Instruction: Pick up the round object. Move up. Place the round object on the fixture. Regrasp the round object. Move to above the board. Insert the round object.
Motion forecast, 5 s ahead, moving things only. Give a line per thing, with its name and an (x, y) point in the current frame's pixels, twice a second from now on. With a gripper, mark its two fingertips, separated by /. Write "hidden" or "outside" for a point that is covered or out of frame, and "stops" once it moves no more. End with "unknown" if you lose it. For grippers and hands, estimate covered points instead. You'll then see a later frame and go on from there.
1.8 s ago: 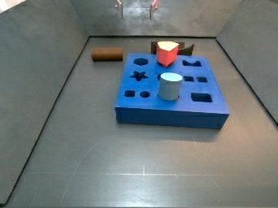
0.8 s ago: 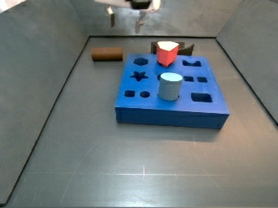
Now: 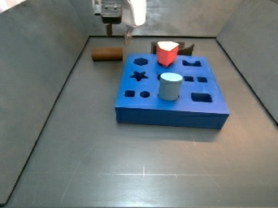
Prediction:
brown cylinder: (107, 54) (107, 54) (107, 54) (107, 54) (107, 54) (107, 54) (107, 54) (106, 51) (104, 37) (104, 24) (105, 12)
gripper: (128, 45)/(111, 37) (124, 47)/(114, 37) (119, 55)/(115, 43) (115, 62)/(115, 50) (116, 66)/(118, 54) (117, 62)/(118, 56) (116, 62)/(117, 57) (116, 60)/(117, 55) (115, 47)/(116, 41) (114, 30)/(115, 26) (112, 10)/(113, 7)

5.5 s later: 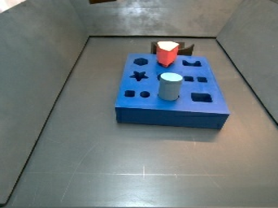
brown cylinder: (107, 0) (108, 0) (121, 0) (144, 0) (161, 0) (173, 0) (173, 0) (173, 10) (173, 27) (172, 42) (173, 44)
gripper: (122, 1)/outside outside outside outside (171, 2)/(158, 3) (179, 2)/(166, 3) (181, 2)/(168, 3) (179, 15)/(167, 15) (177, 36)/(166, 36) (176, 51)/(166, 50) (185, 45)/(161, 45)

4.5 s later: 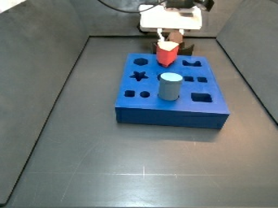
gripper: (176, 51)/(166, 50) (185, 45)/(161, 45) (188, 30)/(162, 29) (193, 14)/(165, 12) (199, 1)/outside (200, 3)/outside (198, 3)/outside (197, 3)/outside (196, 2)/outside (196, 1)/outside outside

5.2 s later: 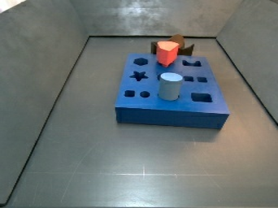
brown cylinder: (173, 44) (173, 44) (173, 44) (173, 44) (173, 44) (173, 44) hidden hidden (169, 27) (165, 11) (162, 1)
gripper: outside outside outside outside (187, 19)/(159, 18) (184, 36)/(158, 36) (184, 41)/(159, 42) (177, 42)/(166, 42) (175, 27)/(163, 26) (173, 7)/(160, 4) outside

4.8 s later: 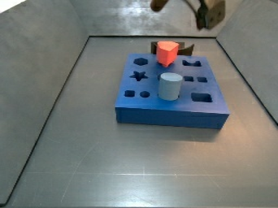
brown cylinder: (162, 1) hidden hidden hidden hidden hidden (129, 0) (128, 0) (131, 0) (150, 4) (166, 27)
gripper: outside outside outside outside outside outside outside outside outside outside (180, 14)/(161, 13)

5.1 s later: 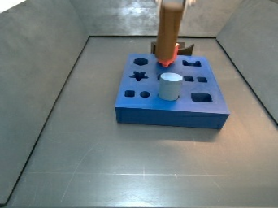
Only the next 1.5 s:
brown cylinder: (169, 32) (167, 47) (166, 56) (169, 60)
gripper: (181, 22)/(162, 20) (177, 40)/(160, 38) (176, 46)/(160, 45) (179, 49)/(163, 48)

